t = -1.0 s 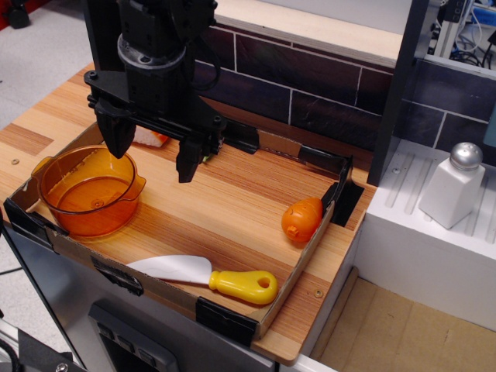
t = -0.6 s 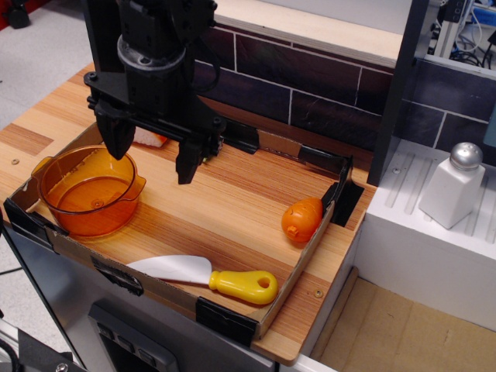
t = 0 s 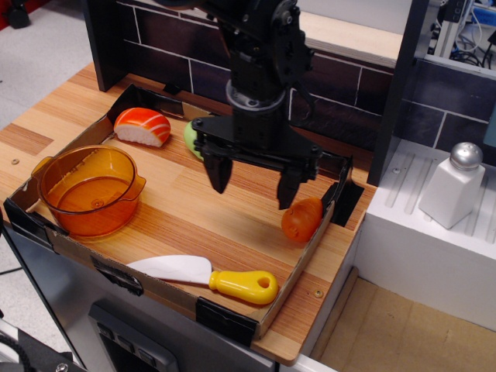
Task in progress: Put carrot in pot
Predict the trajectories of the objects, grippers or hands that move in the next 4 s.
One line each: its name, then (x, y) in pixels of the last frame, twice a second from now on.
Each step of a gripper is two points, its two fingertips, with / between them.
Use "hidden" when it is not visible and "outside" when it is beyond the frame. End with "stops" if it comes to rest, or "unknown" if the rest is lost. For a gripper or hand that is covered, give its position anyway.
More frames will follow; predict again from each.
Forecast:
orange toy carrot: (302, 219) (302, 219) (293, 215) (288, 212) (271, 184) (189, 154) (84, 156) (96, 176) (109, 197)
black robot gripper: (220, 193)/(284, 208) (248, 202)/(311, 214) (253, 222)/(314, 233) (259, 229)/(311, 240) (245, 203)/(291, 212) (163, 172)/(211, 183) (60, 170)/(103, 188) (64, 141)/(120, 154) (67, 111)/(136, 121)

